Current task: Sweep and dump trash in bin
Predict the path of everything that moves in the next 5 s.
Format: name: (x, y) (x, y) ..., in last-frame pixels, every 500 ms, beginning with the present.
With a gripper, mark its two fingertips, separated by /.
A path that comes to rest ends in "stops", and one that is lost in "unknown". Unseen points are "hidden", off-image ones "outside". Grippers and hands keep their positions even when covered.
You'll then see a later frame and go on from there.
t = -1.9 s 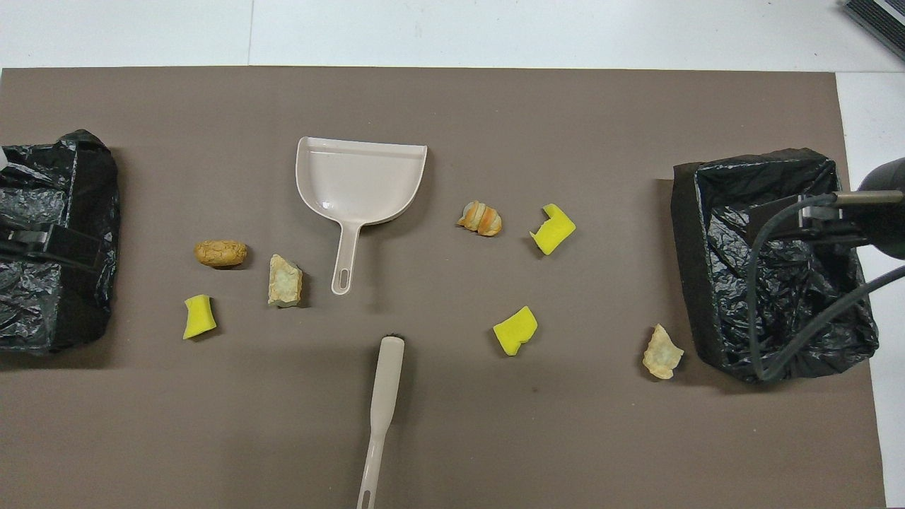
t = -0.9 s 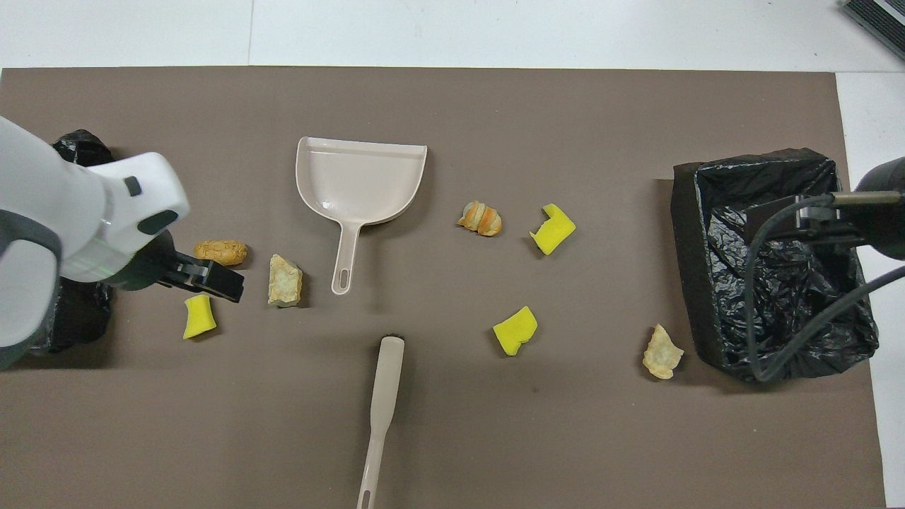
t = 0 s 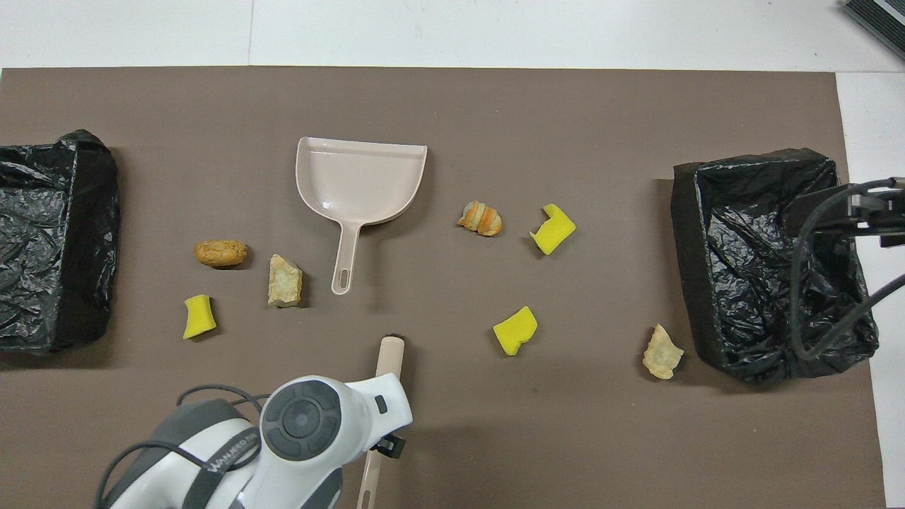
beige hand brush: (380, 418) (380, 418) (380, 418) (362, 410) (284, 361) (197, 312) (155, 279) (174, 277) (185, 282) (149, 286) (129, 320)
golden oval bread roll: (221, 253) (221, 253) (221, 253) (221, 253) (221, 253) (221, 253) (221, 253) (240, 261) (259, 269) stops
robot's left gripper: (382, 435)/(332, 413) (409, 464)/(359, 444) (399, 460)/(367, 449) (365, 446)/(351, 442) (279, 395)/(262, 391) (186, 343)/(169, 341) (139, 306)/(123, 304) (161, 303)/(149, 297) (181, 316)/(171, 307) (121, 318)/(107, 314) (130, 353)/(113, 356)
robot's right gripper: (881, 235)/(792, 226) (888, 243)/(799, 232) (897, 268)/(806, 257) (807, 226)/(721, 221) (603, 214)/(534, 208) (482, 237)/(419, 230) (408, 261)/(351, 256) (386, 259)/(331, 258) (378, 257)/(334, 257) (359, 249)/(341, 250) (393, 230)/(374, 236)

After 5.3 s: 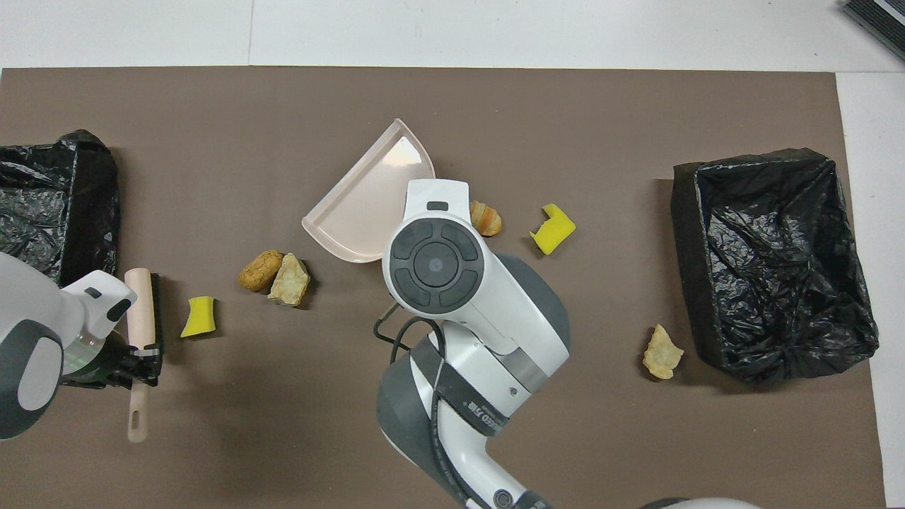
beige dustpan: (383, 202) (407, 258) (421, 272) (420, 277) (417, 279) (415, 277) (410, 267) (425, 253) (488, 236) (613, 226) (738, 236)
beige hand brush: (141, 351) (185, 325) (211, 304) (250, 304) (312, 315) (362, 317) (315, 287) (280, 285) (284, 318) (331, 381) (337, 411)
golden oval bread roll: (260, 270) (260, 270) (270, 265) (301, 257) (352, 258) (410, 259) (410, 246) (423, 232) (485, 216) (605, 206) (729, 218)
pale bread chunk: (288, 281) (288, 281) (291, 283) (314, 287) (368, 293) (425, 299) (421, 289) (434, 277) (497, 264) (615, 257) (735, 270)
yellow sponge scrap: (199, 317) (213, 302) (238, 286) (278, 285) (338, 294) (395, 295) (387, 278) (399, 265) (459, 249) (577, 238) (700, 248)
robot's left gripper: (148, 377)/(131, 381) (202, 352)/(186, 355) (214, 329)/(199, 329) (256, 333)/(241, 332) (318, 346)/(304, 345) (374, 348)/(359, 348) (323, 316)/(309, 318) (279, 310)/(263, 313) (290, 342)/(274, 346) (350, 409)/(334, 412) (348, 443)/(332, 446)
robot's right gripper: (440, 255)/(426, 268) (478, 276)/(474, 295) (489, 271)/(487, 289) (487, 264)/(487, 282) (484, 266)/(485, 284) (483, 262)/(485, 280) (486, 247)/(488, 264) (500, 233)/(502, 250) (564, 219)/(566, 238) (703, 213)/(705, 232) (835, 230)/(837, 250)

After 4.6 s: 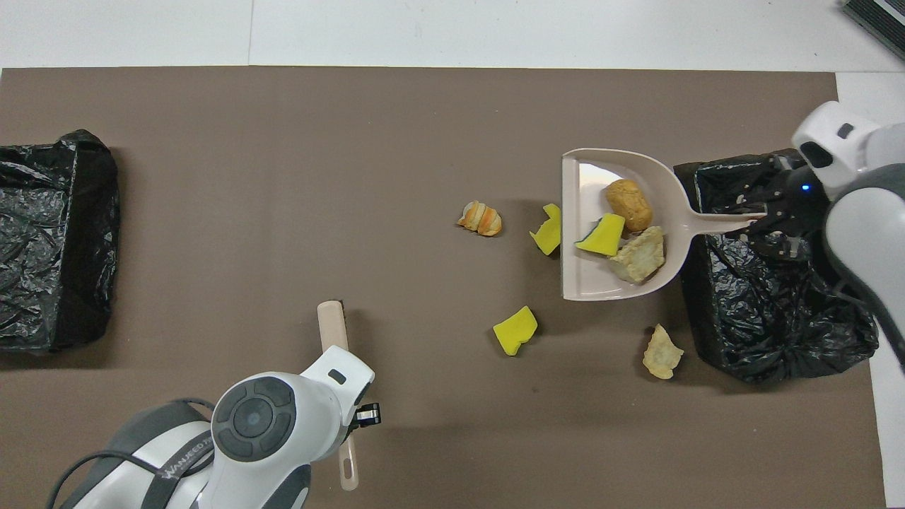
beige dustpan: (638, 225) (757, 239) (823, 272) (844, 272) (861, 261) (836, 232) (748, 187) (617, 145) (487, 139) (386, 177) (377, 203)
beige hand brush: (339, 390) (337, 415) (356, 428) (369, 439) (374, 443) stops
golden oval bread roll: (629, 205) (749, 220) (815, 251) (798, 248) (742, 249) (721, 253) (721, 253) (721, 253) hidden (721, 253) (721, 253)
pale bread chunk: (638, 256) (754, 273) (824, 302) (813, 296) (764, 288) (747, 288) stops
yellow sponge scrap: (601, 236) (719, 250) (786, 280) (769, 280) (736, 289) (728, 297) (728, 297) (728, 297) hidden (728, 297) (728, 297)
robot's left gripper: (353, 417)/(337, 420) (349, 443)/(333, 446) (374, 461)/(359, 464) (386, 476)/(371, 479) (384, 450)/(340, 459) (329, 337)/(275, 349) (266, 262)/(211, 272) (215, 213)/(154, 218) (170, 213)/(102, 213) (160, 213)/(89, 210) (152, 213)/(81, 209)
robot's right gripper: (729, 214)/(730, 234) (855, 235)/(857, 255) outside outside outside outside (849, 215)/(834, 236) (684, 205)/(661, 216) (503, 198)/(481, 202) (390, 247)/(370, 248) (382, 261)/(363, 261)

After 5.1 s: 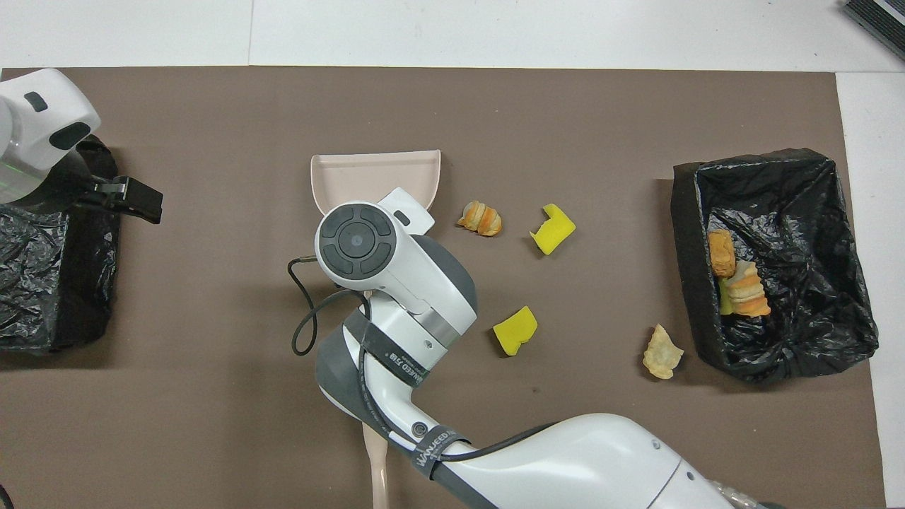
beige dustpan: (378, 206) (376, 209) (376, 209) (376, 209) (376, 209) (365, 195) (316, 168) (259, 164) (229, 187) (232, 233) (243, 263)
robot's left gripper: (152, 214)/(81, 209) (153, 209)/(82, 205) (229, 200)/(168, 191) (366, 247)/(313, 240) (399, 275)/(358, 273) (378, 266)/(360, 266) (296, 228)/(278, 224) (189, 221)/(173, 211) (143, 228)/(136, 212) (133, 261)/(132, 244) (143, 281)/(143, 264)
robot's right gripper: (383, 263)/(365, 263) (407, 247)/(364, 248) (557, 166)/(494, 150) (727, 184)/(647, 170) (788, 255)/(701, 247) (822, 240)/(737, 233) (822, 234)/(737, 227) (811, 236)/(726, 231) (694, 287)/(612, 290) (537, 386)/(462, 389) (428, 453)/(365, 455)

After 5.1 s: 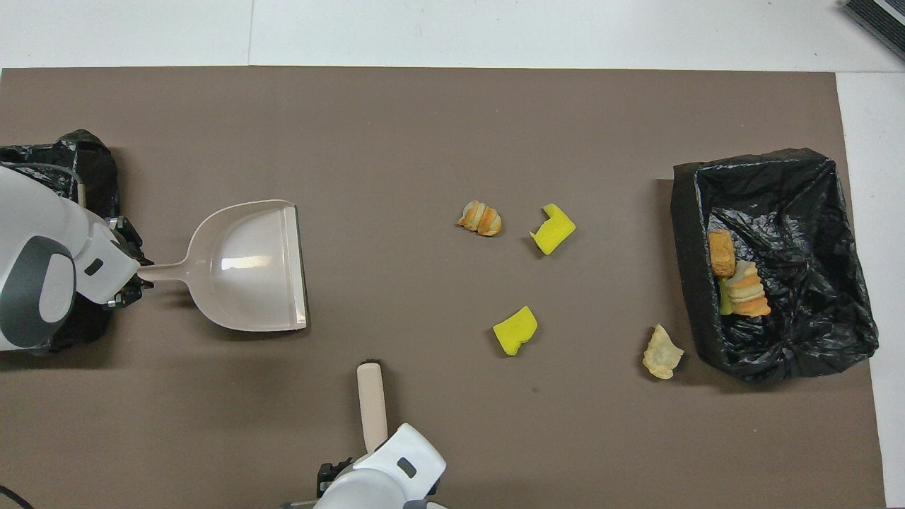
beige dustpan: (245, 266) (245, 266) (245, 266) (245, 266) (245, 266) (254, 267) (265, 267) (279, 265) (318, 269) (347, 281) (349, 283)
beige hand brush: (375, 444) (375, 444) (375, 444) (375, 444) (373, 437) (386, 414) (443, 370) (539, 349) (622, 366) (671, 391) (686, 395)
robot's left gripper: (144, 282)/(144, 264) (145, 283)/(145, 265) (145, 283)/(145, 265) (145, 283)/(145, 265) (145, 282)/(145, 265) (153, 280)/(153, 263) (173, 279)/(173, 261) (182, 280)/(182, 262) (244, 289)/(243, 271) (261, 304)/(259, 286) (260, 305)/(258, 287)
robot's right gripper: (417, 462)/(355, 464) (418, 482)/(363, 487) (418, 500)/(368, 507) (403, 504)/outside (387, 498)/(372, 500) (394, 474)/(379, 475) (418, 431)/(401, 429) (534, 409)/(517, 404) (646, 416)/(628, 412) (685, 457)/(667, 455) (701, 460)/(683, 458)

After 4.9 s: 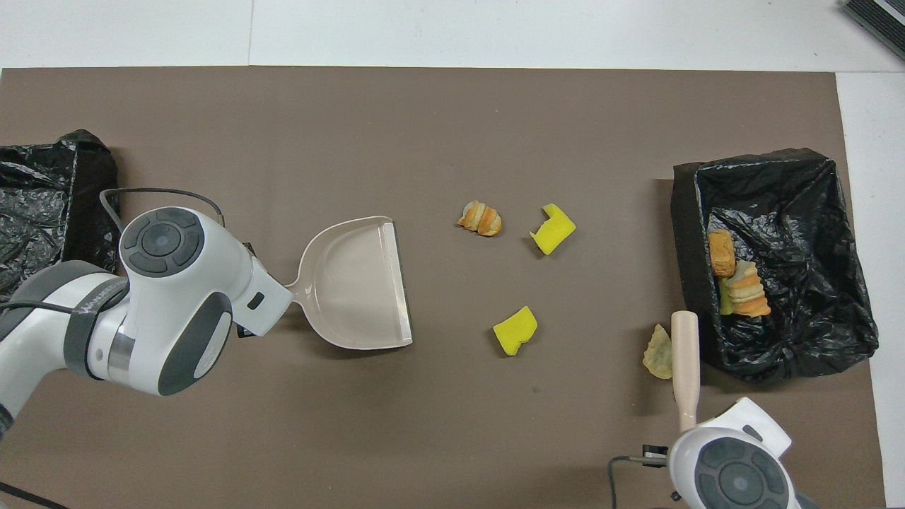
beige hand brush: (686, 394) (686, 396) (597, 354) (571, 332) (634, 366) (645, 392) (546, 341) (445, 361) (389, 384) (402, 371) (543, 287)
yellow sponge scrap: (515, 331) (515, 331) (515, 331) (515, 331) (515, 331) (515, 331) (488, 323) (424, 347) (385, 359) (354, 380) (349, 385)
croissant piece: (662, 353) (666, 352) (620, 348) hidden hidden (608, 349) (521, 305) (424, 307) (384, 316) (375, 318) (375, 318)
robot's right gripper: (697, 459)/(679, 456) (699, 459)/(682, 457) (607, 409)/(592, 408) (575, 387)/(559, 385) (670, 416)/(653, 414) (657, 445)/(641, 445) (548, 396)/(533, 395) (442, 415)/(427, 413) (382, 455)/(365, 454) (399, 441)/(381, 440) (554, 337)/(537, 336)

